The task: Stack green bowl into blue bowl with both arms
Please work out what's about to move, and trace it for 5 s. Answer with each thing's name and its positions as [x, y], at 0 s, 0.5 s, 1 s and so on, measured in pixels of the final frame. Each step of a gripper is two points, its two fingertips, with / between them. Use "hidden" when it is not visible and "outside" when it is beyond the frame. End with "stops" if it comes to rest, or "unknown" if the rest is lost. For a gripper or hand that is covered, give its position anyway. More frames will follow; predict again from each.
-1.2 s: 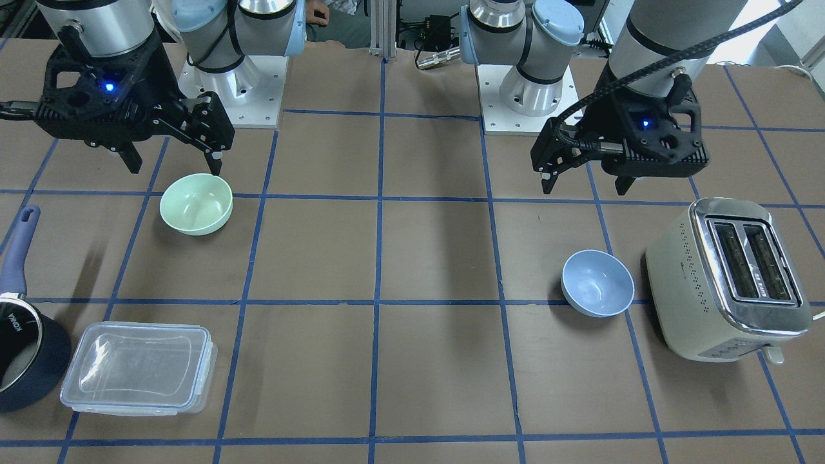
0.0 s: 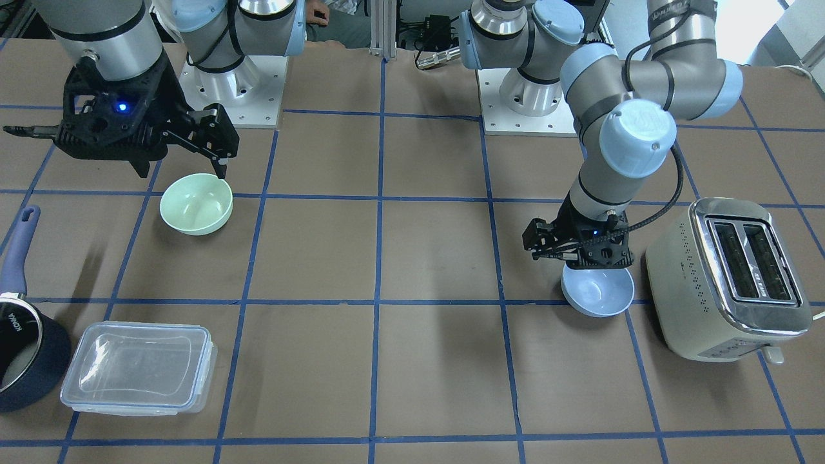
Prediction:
green bowl: [196, 204] [196, 204] [196, 204] [196, 204] [195, 203] [193, 202] [191, 201] [228, 223] [275, 247] [357, 273] [384, 283]
blue bowl: [597, 284] [597, 284] [548, 284] [489, 284] [438, 285] [413, 287] [388, 289] stops
robot's left gripper: [584, 254]/[536, 256] [587, 285]/[543, 285] [571, 286]/[558, 286] [503, 292]/[500, 292] [397, 291]/[394, 291] [363, 293]/[359, 294] [394, 291]/[356, 296] [560, 259]/[499, 259] [600, 213]/[534, 207] [579, 215]/[515, 208] [582, 212]/[518, 206]
robot's right gripper: [221, 175]/[151, 174] [219, 191]/[156, 193] [191, 190]/[130, 193] [155, 185]/[100, 191] [169, 198]/[122, 201] [175, 202]/[148, 203] [166, 204]/[163, 204] [171, 216]/[168, 216] [248, 242]/[246, 242] [339, 265]/[336, 264] [352, 269]/[350, 268]

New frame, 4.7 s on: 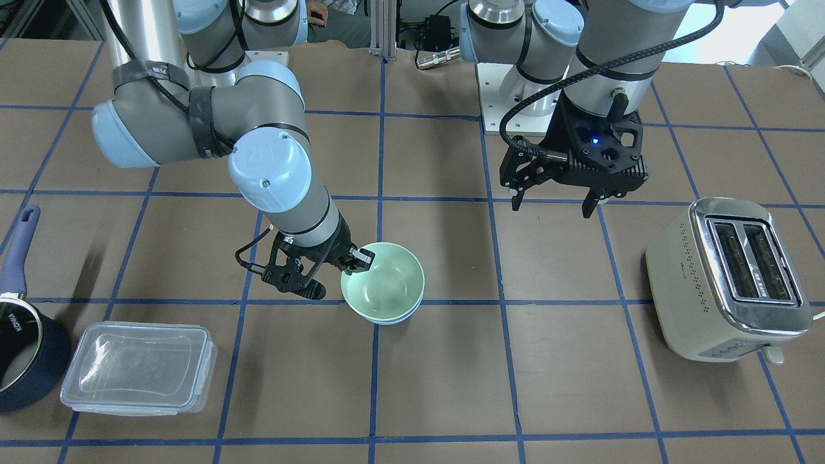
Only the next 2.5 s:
robot's right gripper: [349, 268]/[347, 267] [351, 269]/[349, 268] [362, 277]/[333, 267] [331, 255]/[274, 243] [259, 202]/[185, 205] [227, 181]/[155, 185]

